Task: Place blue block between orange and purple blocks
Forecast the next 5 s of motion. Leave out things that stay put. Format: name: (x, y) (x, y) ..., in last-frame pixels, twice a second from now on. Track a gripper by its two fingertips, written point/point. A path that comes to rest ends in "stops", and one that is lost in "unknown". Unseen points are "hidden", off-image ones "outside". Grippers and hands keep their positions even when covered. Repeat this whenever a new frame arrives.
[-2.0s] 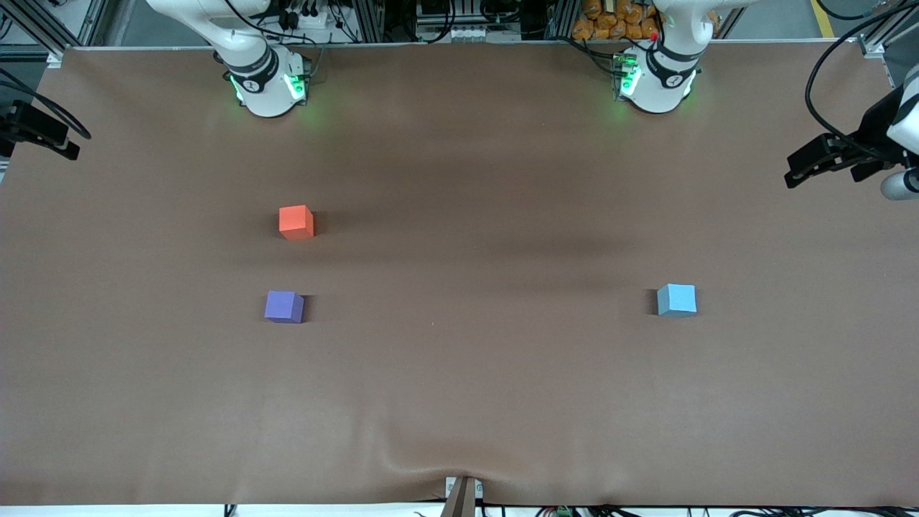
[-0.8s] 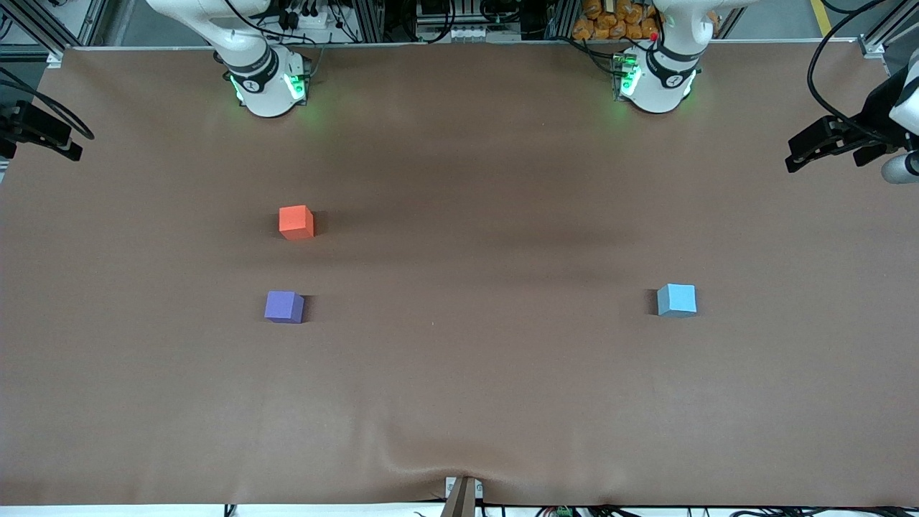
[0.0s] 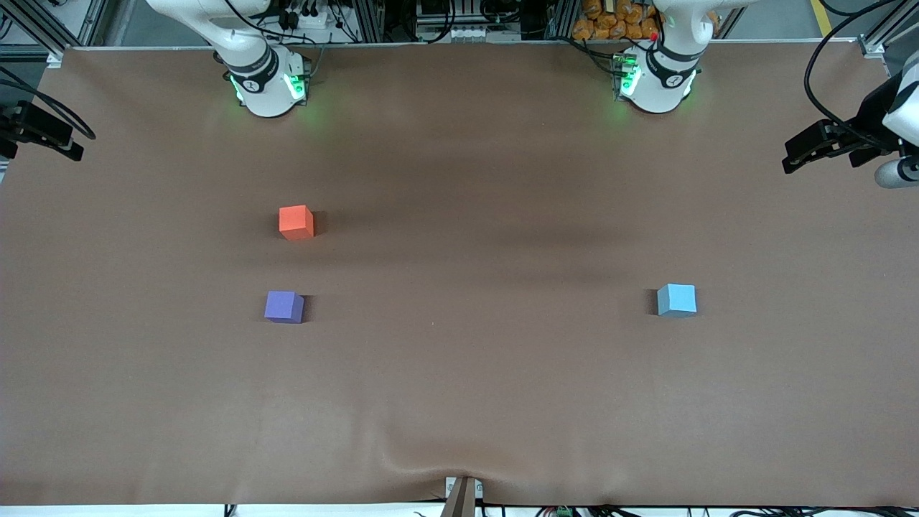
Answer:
light blue block: (676, 300) (676, 300) (676, 300) (676, 300) (676, 300) (678, 301) (676, 311) (627, 318) (511, 294) hidden hidden
robot's left gripper: (787, 169)/(849, 162) (775, 186)/(833, 179) (724, 246)/(772, 242) (678, 279)/(719, 277) (664, 291)/(703, 291) (666, 296)/(696, 296) (670, 307)/(690, 307) (623, 312)/(644, 315) (504, 285)/(525, 288) (426, 264)/(446, 268) (405, 251)/(433, 258)
robot's right gripper: (17, 153)/(79, 155) (18, 153)/(79, 155) (20, 154)/(82, 156) (22, 155)/(83, 157) (30, 158)/(91, 159) (31, 159)/(92, 160) (31, 159)/(92, 160) (32, 159)/(93, 160) (34, 161)/(95, 162) (61, 185)/(121, 183) (120, 224)/(172, 217)

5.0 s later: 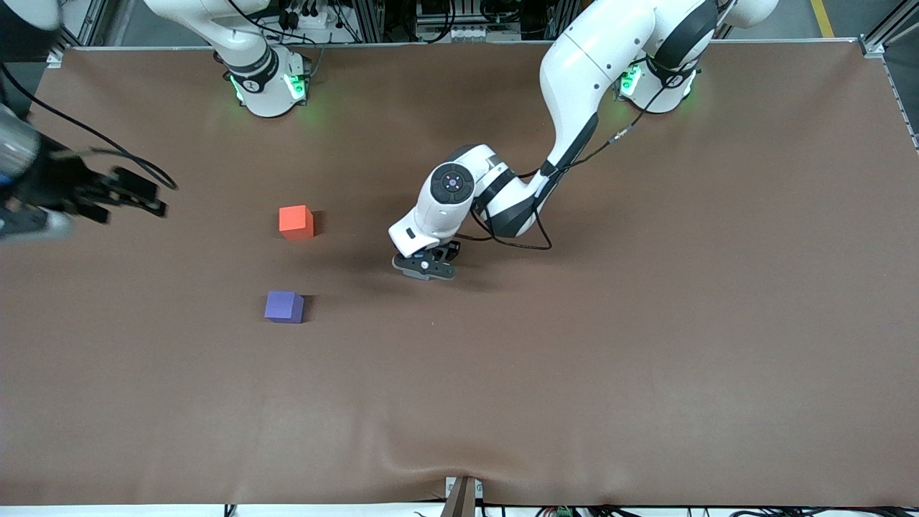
light blue block: hidden hidden (419, 260) (419, 260) (419, 260) (418, 262) (418, 263) (411, 260) (357, 262) (300, 264) (285, 263)
robot's left gripper: (406, 251)/(432, 257) (435, 267)/(477, 275) (625, 294)/(678, 284) (765, 275)/(826, 266) (808, 245)/(869, 237) (794, 229)/(854, 222) (787, 214)/(846, 207) stops
robot's right gripper: (113, 220)/(166, 214) (249, 285)/(296, 272) (334, 314)/(373, 300) (360, 277)/(398, 283) (387, 254)/(423, 268) (402, 248)/(436, 262) (407, 258)/(433, 268) (403, 256)/(424, 263) (328, 251)/(352, 253) (272, 263)/(295, 261) (272, 265)/(294, 263)

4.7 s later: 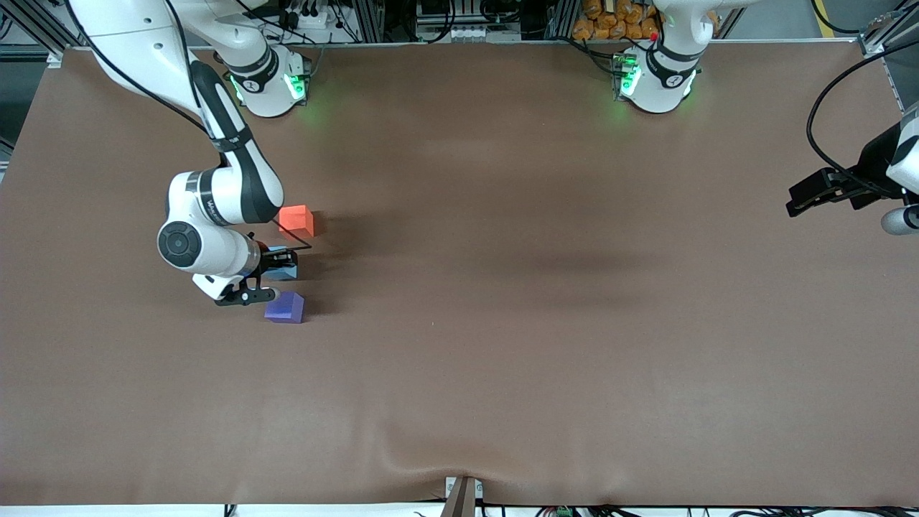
robot's left gripper: (792, 212)/(850, 204) (791, 211)/(848, 203) (791, 209)/(849, 201) (794, 209)/(852, 201) (793, 208)/(851, 200) (794, 208)/(851, 200) (794, 208)/(852, 200) (794, 207)/(852, 200) (792, 202)/(849, 194) (791, 201)/(849, 193) (783, 194)/(841, 187)
robot's right gripper: (268, 265)/(290, 263) (274, 265)/(295, 262) (286, 260)/(306, 257) (284, 260)/(304, 257) (283, 259)/(303, 257) (271, 262)/(305, 260) (239, 280)/(278, 278) (156, 248)/(199, 247) (33, 179)/(87, 179) (5, 154)/(64, 157) (8, 153)/(73, 156)

